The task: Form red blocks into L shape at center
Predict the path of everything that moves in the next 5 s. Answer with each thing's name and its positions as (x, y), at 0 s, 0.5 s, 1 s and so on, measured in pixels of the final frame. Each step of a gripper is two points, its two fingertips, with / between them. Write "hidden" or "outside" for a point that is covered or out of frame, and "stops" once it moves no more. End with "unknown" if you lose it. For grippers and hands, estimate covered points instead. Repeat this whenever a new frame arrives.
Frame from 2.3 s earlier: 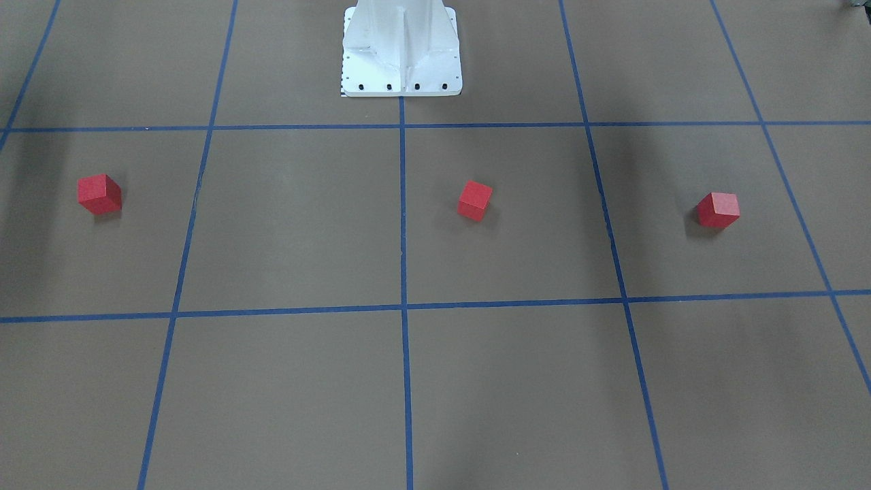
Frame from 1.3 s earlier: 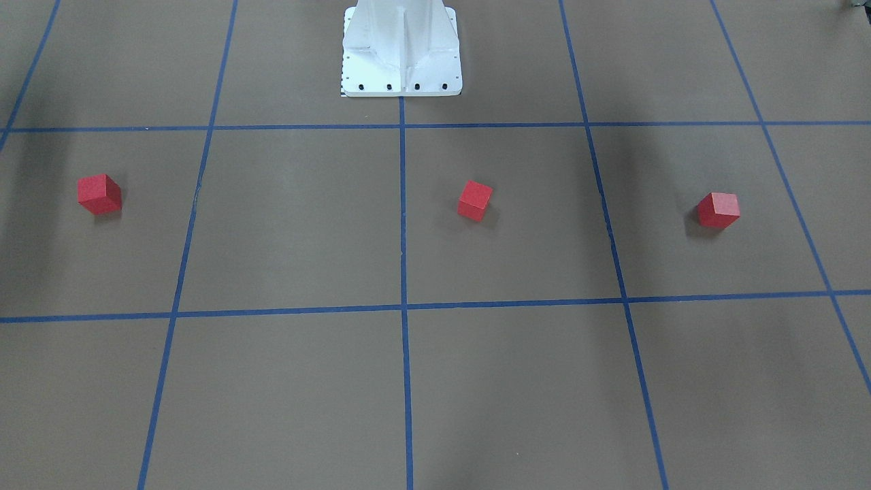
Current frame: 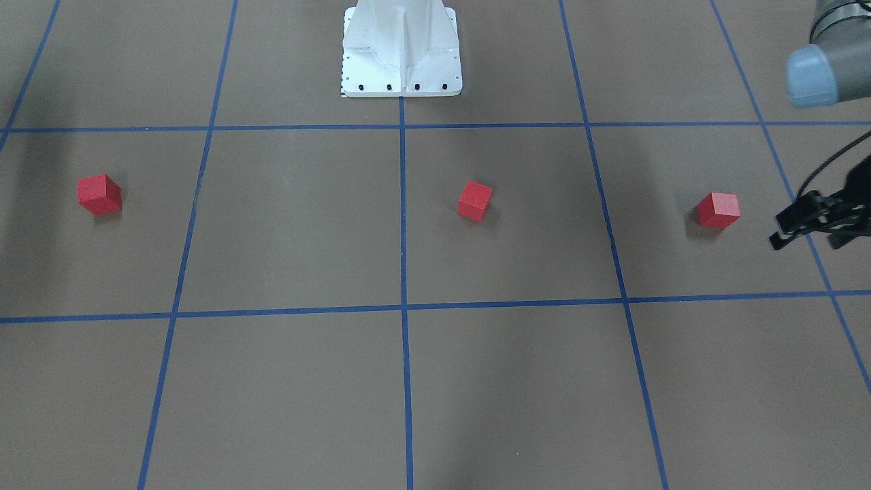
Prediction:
red block: (474, 201) (474, 201) (474, 202) (474, 202) (474, 203) (473, 202) (471, 202) (463, 201) (454, 201) (438, 226) (421, 252)
robot's left gripper: (829, 244)/(774, 244) (623, 237)/(571, 241) (529, 212)/(479, 197) (498, 207)/(455, 186) (495, 216)/(453, 195) (495, 215)/(454, 195) (486, 204)/(447, 185) (480, 202)/(453, 191) (465, 201)/(439, 195) (444, 238)/(416, 234) (433, 256)/(404, 253)

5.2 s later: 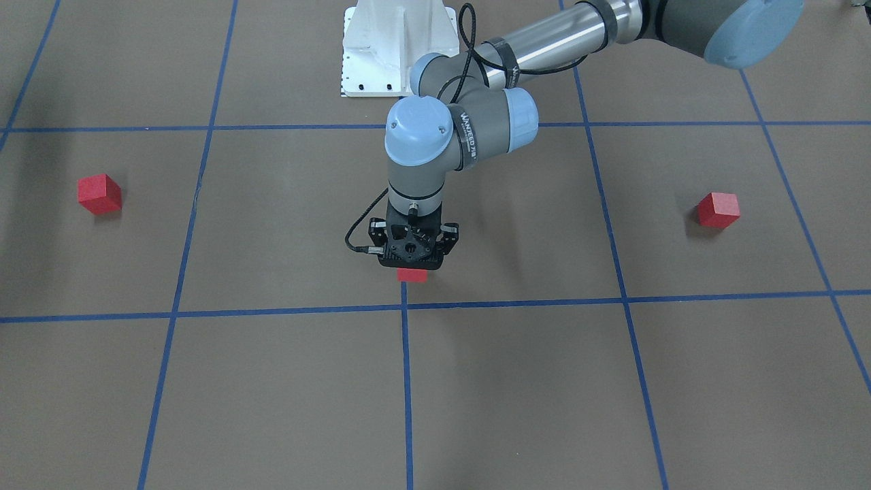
robot's left gripper: (427, 263)/(398, 260) (426, 269)/(397, 268) (424, 274)/(396, 272) (422, 275)/(394, 274) (421, 274)/(393, 272) (419, 274)/(391, 272) (424, 272)/(382, 269) (426, 272)/(374, 269) (512, 256)/(456, 258) (585, 243)/(531, 246) (621, 235)/(568, 241)
robot's right gripper: outside outside outside outside outside outside outside outside outside (14, 202)/outside (71, 197)/(16, 207)

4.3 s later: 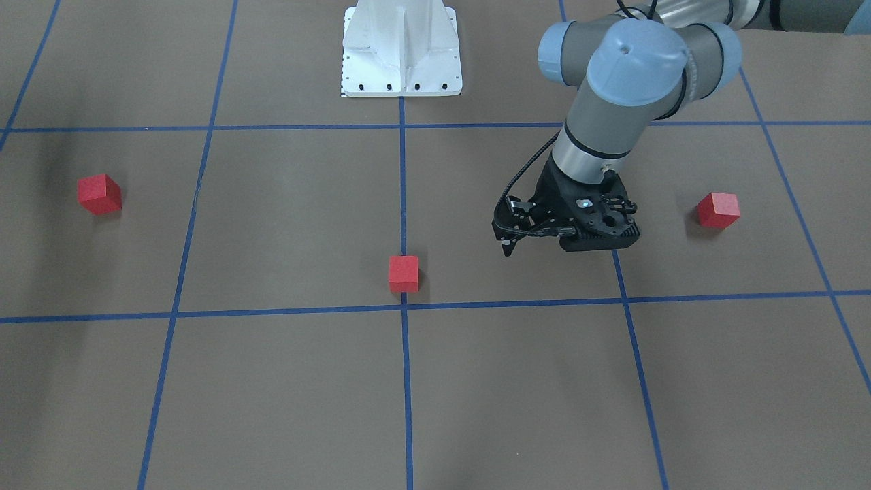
robot's left gripper: (563, 248)/(508, 252) (612, 236)/(558, 241) (625, 233)/(572, 239) stops
robot's right gripper: outside (55, 201)/outside (88, 193)/(34, 200) (109, 184)/(58, 190) (121, 180)/(72, 187) (122, 183)/(75, 189) (121, 187)/(74, 195) (114, 185)/(66, 194) (124, 183)/(79, 190) (123, 185)/(85, 191) (116, 187)/(89, 192)

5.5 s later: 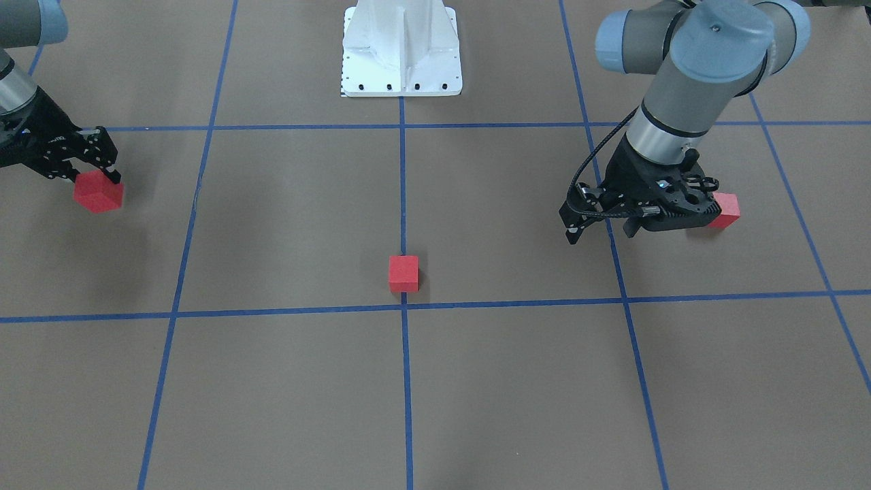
red block: (99, 192) (207, 196) (306, 200) (353, 206) (399, 213) (408, 225) (402, 239) (402, 243) stops
robot's left gripper: (625, 235)/(572, 241) (655, 239)/(600, 240) (684, 237)/(628, 236) (710, 238)/(654, 236) stops
robot's right gripper: (118, 183)/(90, 189) (194, 205)/(166, 214) (329, 183)/(301, 192) (406, 172)/(380, 178) (425, 198)/(398, 200) (422, 223)/(395, 224) (415, 236)/(388, 237) stops

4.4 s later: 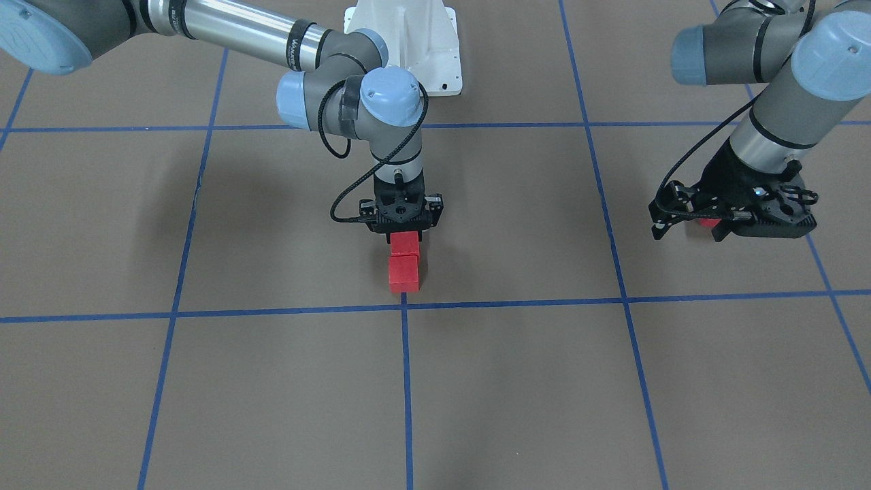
robot's left gripper: (712, 238)/(657, 236) (712, 238)/(657, 236) (712, 238)/(657, 236) (712, 238)/(657, 236) (712, 238)/(656, 236) (712, 238)/(656, 236) (712, 238)/(656, 236) (712, 238)/(657, 236) (724, 228)/(670, 227) (756, 204)/(707, 202) (776, 196)/(729, 194)
robot's right gripper: (417, 240)/(391, 242) (416, 242)/(390, 244) (415, 242)/(389, 244) (414, 243)/(388, 245) (413, 245)/(386, 247) (411, 247)/(384, 249) (414, 248)/(380, 250) (420, 250)/(378, 253) (411, 247)/(357, 251) (376, 255)/(320, 259) (357, 260)/(302, 265)

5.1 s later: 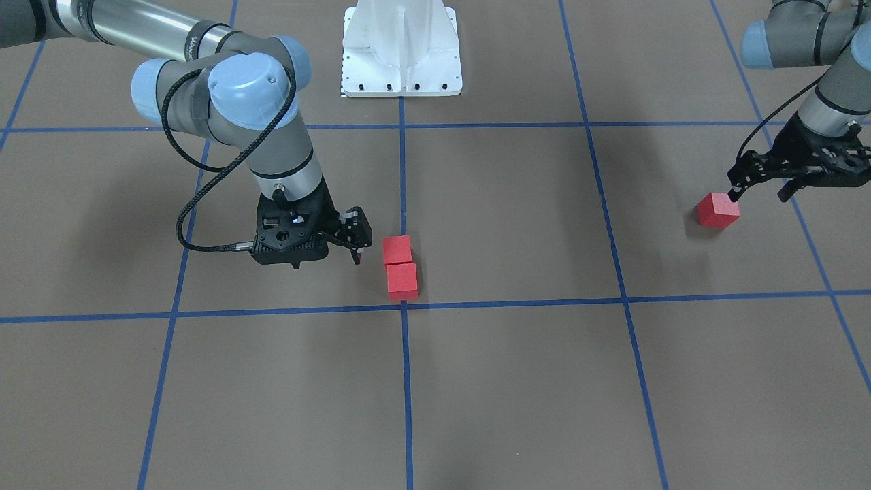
red block: (717, 210) (717, 210) (717, 210) (717, 210) (717, 210) (717, 209) (715, 210) (710, 232) (704, 253) (611, 273) (565, 275)
robot's left gripper: (778, 199)/(732, 199) (760, 213)/(716, 214) (744, 215)/(701, 214) (744, 213)/(702, 213) (743, 219)/(701, 219) (735, 222)/(701, 222) (731, 221)/(705, 221) (755, 239)/(728, 243) (732, 262)/(704, 274) (634, 270)/(621, 295) (581, 272)/(578, 301)
robot's right gripper: (356, 261)/(300, 266) (354, 263)/(298, 267) (351, 265)/(295, 269) (350, 265)/(295, 270) (351, 266)/(295, 270) (349, 266)/(294, 271) (347, 267)/(292, 271) (344, 269)/(289, 273) (342, 269)/(286, 274) (291, 271)/(235, 275) (263, 275)/(205, 280)

